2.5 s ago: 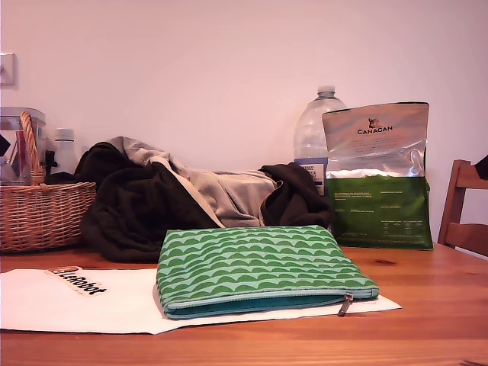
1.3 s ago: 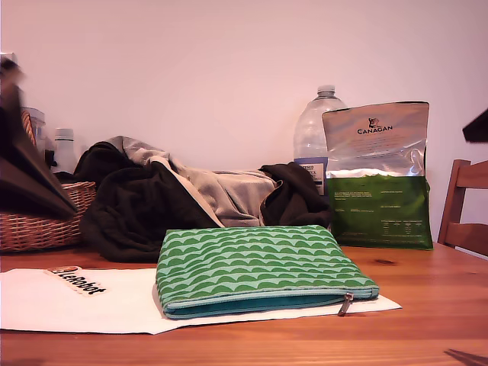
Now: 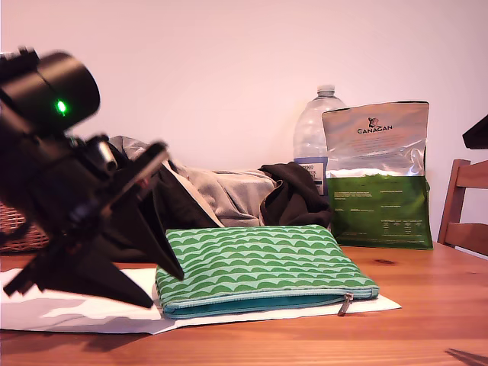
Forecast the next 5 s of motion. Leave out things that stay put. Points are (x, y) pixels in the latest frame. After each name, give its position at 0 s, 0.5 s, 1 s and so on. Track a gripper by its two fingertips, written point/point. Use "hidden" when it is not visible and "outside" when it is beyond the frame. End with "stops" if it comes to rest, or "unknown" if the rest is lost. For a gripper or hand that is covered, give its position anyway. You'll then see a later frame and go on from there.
green patterned zipper pouch: (261, 271) (261, 271) (262, 271) (270, 269) (278, 257) (287, 244) (282, 223) (279, 213) stops
white printed paper sheet: (277, 294) (277, 294) (278, 294) (284, 294) (288, 293) (292, 293) stops
robot's left gripper: (153, 301)/(181, 277) (159, 315)/(186, 291) (162, 310)/(189, 287) (181, 316)/(201, 299) (232, 248)/(233, 246) (243, 223)/(244, 221) (232, 177)/(233, 175) (241, 153)/(242, 151) stops
robot's right gripper: (472, 142)/(472, 142) (472, 142)/(472, 142) (472, 142)/(472, 142) (472, 142)/(472, 143) (471, 146)/(477, 149) (454, 171)/(473, 178) (396, 222)/(420, 228) (364, 278)/(389, 282) (354, 276)/(380, 278) (358, 297)/(384, 298) (370, 274)/(400, 272)

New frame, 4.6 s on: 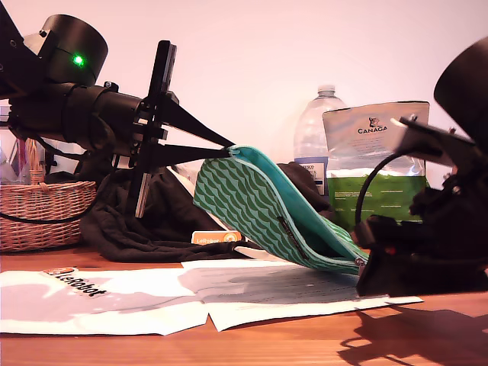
green patterned zipper pouch: (280, 213) (280, 213) (278, 211) (276, 209) (276, 209) (276, 209) (281, 215) (270, 239) (262, 249) (259, 239) (256, 226)
robot's left gripper: (241, 154)/(242, 152) (241, 154)/(242, 152) (242, 149)/(242, 147) (242, 148)/(243, 146) (242, 148)/(243, 146) (242, 151)/(242, 149) (256, 166)/(257, 163) (206, 217)/(217, 187) (170, 231)/(171, 230) (184, 143)/(184, 143) (246, 125)/(249, 124)
robot's right gripper: (359, 294)/(385, 295) (370, 273)/(400, 272) (354, 269)/(384, 271) (332, 275)/(360, 279) (339, 270)/(352, 272) (351, 272)/(354, 272) (359, 268)/(361, 268) (360, 269)/(363, 270) (336, 267)/(338, 268) (312, 240)/(315, 241) (286, 190)/(287, 191)

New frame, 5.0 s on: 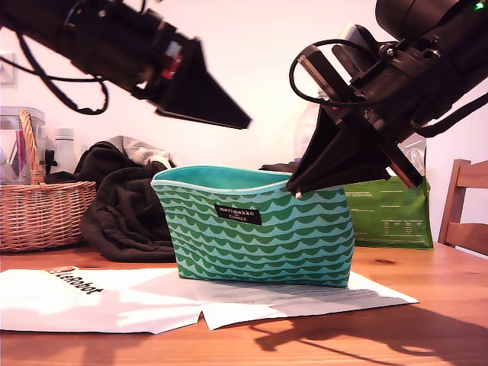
robot's left gripper: (246, 125)/(249, 124) (265, 130)/(273, 129) (252, 135)/(263, 138) (272, 153)/(280, 169) (271, 156)/(279, 175) (279, 164)/(283, 181) (284, 176)/(285, 177) (277, 178)/(277, 179) stops
robot's right gripper: (286, 190)/(287, 191) (279, 171)/(279, 171) (277, 168)/(278, 168) (277, 167)/(278, 168) (274, 164)/(274, 165) (273, 167)/(274, 168) (251, 152)/(264, 168) (322, 234)/(343, 240) (288, 162)/(300, 151) (283, 175)/(287, 167) (284, 175)/(285, 173)

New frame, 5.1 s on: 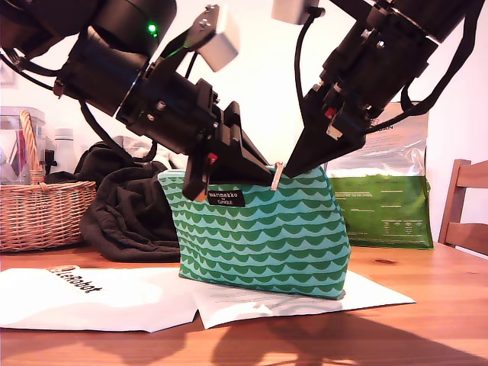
robot's left gripper: (273, 180)/(273, 181) (242, 139)/(245, 145) (247, 131)/(247, 131) (253, 153)/(254, 152) (248, 166)/(268, 154) (265, 184)/(285, 170) (282, 185)/(298, 173) (294, 182)/(295, 181) (284, 177)/(284, 176) (268, 159)/(268, 159) (278, 187)/(278, 187)
robot's right gripper: (285, 175)/(285, 174) (287, 180)/(288, 179) (287, 180)/(288, 179) (288, 180)/(288, 178) (288, 180)/(289, 178) (287, 179)/(288, 178) (287, 179)/(288, 177) (289, 182)/(290, 180) (288, 182)/(288, 181) (297, 186)/(298, 184) (303, 186)/(303, 185)

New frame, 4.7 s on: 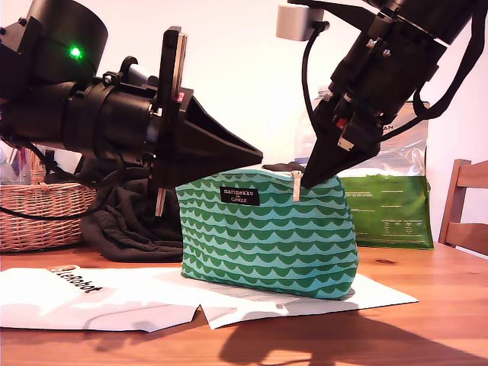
robot's left gripper: (265, 159)/(265, 158) (282, 219)/(282, 219) (294, 238)/(294, 238) (306, 198)/(306, 198) (314, 166)/(314, 166) (283, 148)/(283, 148) (266, 133)/(266, 133) (254, 126)/(254, 126) (253, 113)/(259, 102) (229, 174)/(240, 153) (238, 179)/(249, 158)
robot's right gripper: (303, 186)/(303, 185) (302, 186)/(302, 185) (291, 185)/(292, 183) (291, 185)/(291, 183) (287, 182)/(288, 181) (293, 185)/(293, 184) stops

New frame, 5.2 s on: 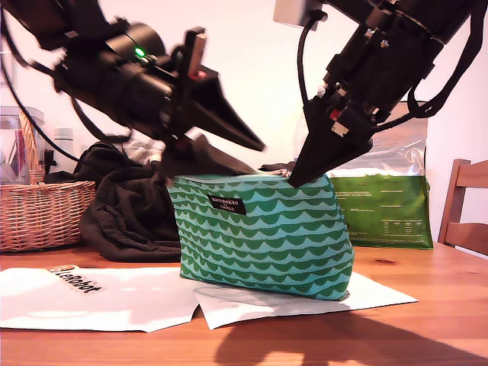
green patterned zipper pouch: (259, 233) (260, 233) (259, 233) (260, 233) (262, 233) (262, 233) (262, 233) (262, 234) (265, 232) (269, 228) (262, 233)
robot's left gripper: (257, 177)/(267, 154) (259, 184)/(269, 162) (244, 186)/(254, 165) (258, 195)/(268, 173) (268, 187)/(275, 162) (273, 172)/(273, 171) (256, 172)/(257, 171) (223, 176)/(224, 175) (176, 169)/(176, 168) (171, 159)/(171, 158) (165, 158)/(167, 148)
robot's right gripper: (290, 185)/(290, 184) (289, 185)/(290, 184) (288, 183)/(289, 182) (288, 183)/(288, 181) (288, 183)/(288, 182) (288, 183)/(289, 182) (288, 183)/(288, 182) (298, 187)/(299, 185) (315, 189)/(316, 188) (328, 180)/(328, 179) (310, 190)/(311, 189)

